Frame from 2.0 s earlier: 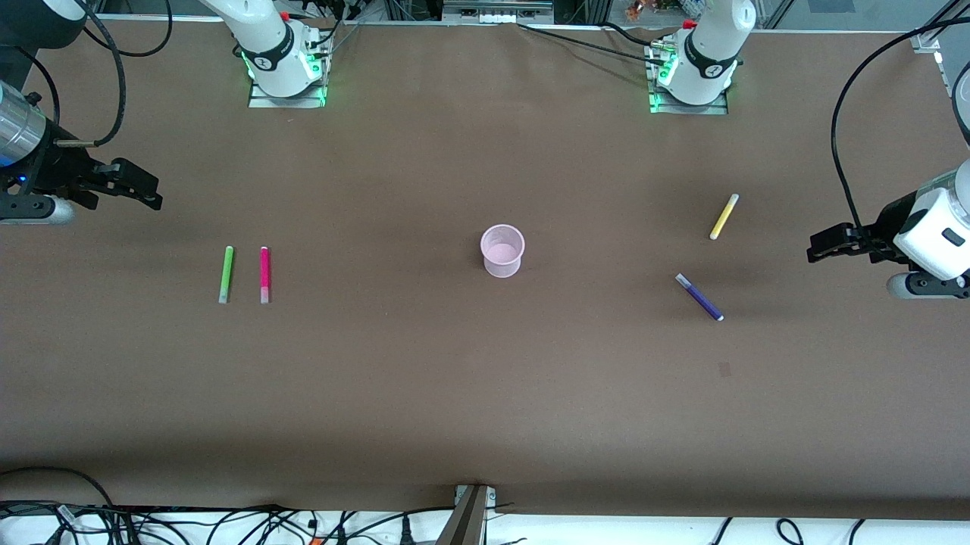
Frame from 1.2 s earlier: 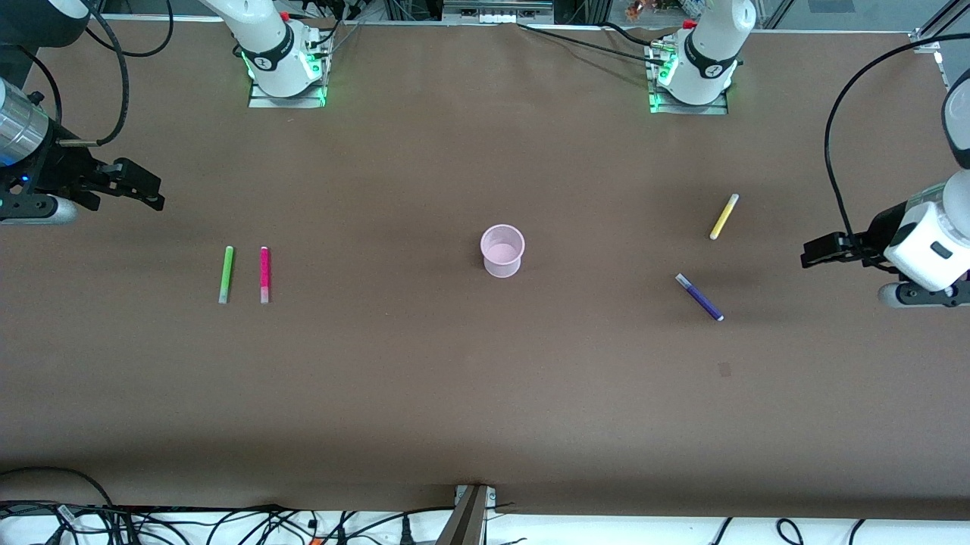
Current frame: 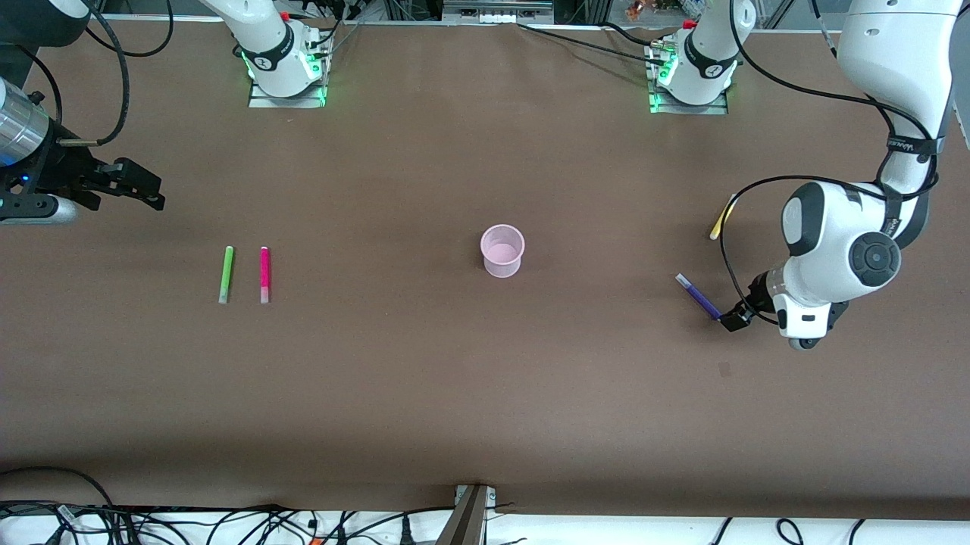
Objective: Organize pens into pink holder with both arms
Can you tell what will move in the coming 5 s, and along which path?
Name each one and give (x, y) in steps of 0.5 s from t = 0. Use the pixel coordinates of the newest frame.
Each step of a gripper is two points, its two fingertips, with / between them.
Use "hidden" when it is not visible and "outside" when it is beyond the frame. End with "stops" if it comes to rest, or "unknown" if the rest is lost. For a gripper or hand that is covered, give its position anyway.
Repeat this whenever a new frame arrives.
purple pen: (700, 297) (700, 297) (700, 297) (700, 297) (695, 305) (655, 296) (596, 275) (560, 262) (525, 250) (515, 249) (512, 249)
robot's left gripper: (722, 319)/(748, 290) (705, 325)/(730, 297) (696, 323)/(716, 302) (694, 320)/(709, 304) (700, 317)/(704, 312) (681, 320)/(686, 314) (580, 278)/(586, 272) (540, 250)/(546, 244) (530, 257)/(536, 251) (522, 263)/(528, 257) (518, 265)/(530, 255)
robot's right gripper: (101, 205)/(159, 205) (100, 205)/(159, 205) (100, 205)/(159, 205) (100, 204)/(159, 205) (100, 204)/(159, 204) (100, 204)/(159, 204) (100, 204)/(158, 204) (103, 207)/(161, 207) (113, 214)/(170, 214) (129, 222)/(183, 222) (132, 224)/(186, 224)

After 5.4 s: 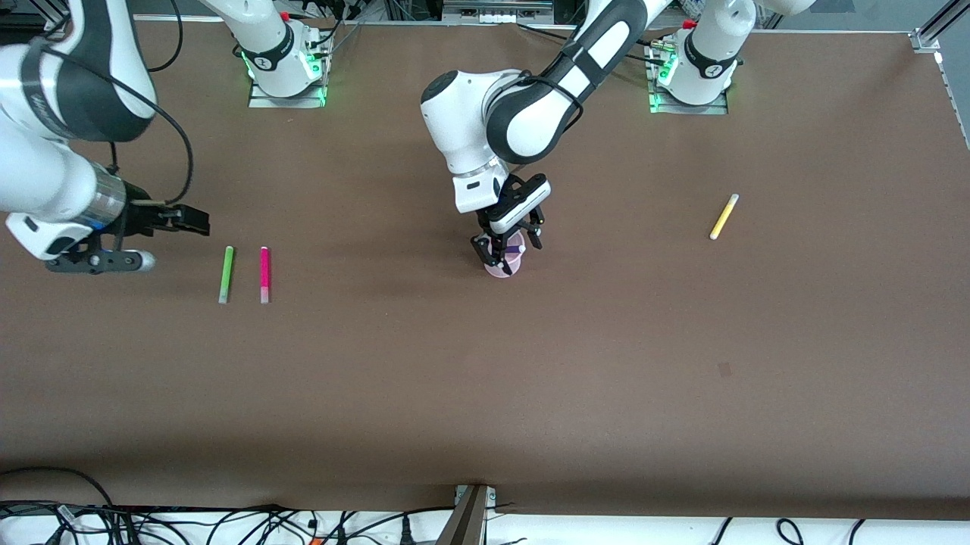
pink pen: (265, 274) (265, 274) (265, 274) (265, 274) (265, 274) (264, 275) (260, 277) (256, 280) (274, 276) (357, 258) (444, 247)
robot's left gripper: (509, 271)/(536, 247) (556, 289)/(594, 259) (642, 281)/(689, 260) (719, 275)/(770, 271) (726, 284)/(777, 287) (755, 249)/(811, 255) (762, 236)/(820, 242) (771, 221)/(831, 230) (778, 219)/(838, 227) stops
robot's right gripper: (153, 230)/(204, 230) (210, 251)/(252, 251) (231, 251)/(269, 251) (241, 252)/(274, 251) (248, 253)/(274, 252) (255, 253)/(270, 253) (259, 253)/(266, 253) (255, 254)/(262, 255) (270, 245)/(277, 246) (370, 225)/(375, 229) (458, 222)/(461, 229)

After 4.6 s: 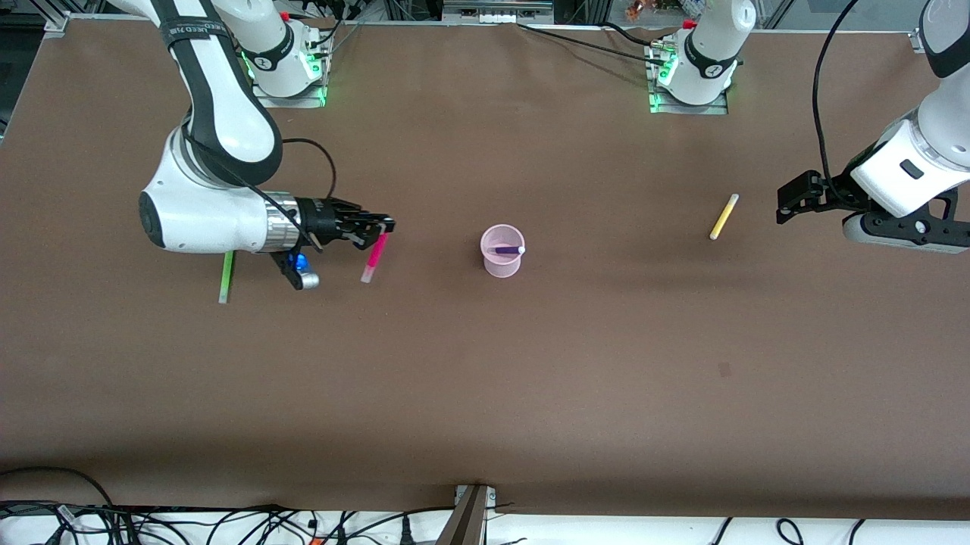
pink pen: (376, 254) (461, 245) (506, 226) (507, 226) (506, 229) (506, 233) stops
robot's right gripper: (388, 221)/(393, 226) (474, 220)/(476, 227) (525, 204)/(527, 212) (525, 201)/(527, 209) (523, 208)/(525, 215) (521, 211)/(524, 217) (516, 212)/(524, 229) (496, 217)/(513, 245) (386, 225)/(408, 252) (255, 201)/(294, 214) (163, 199)/(217, 192)

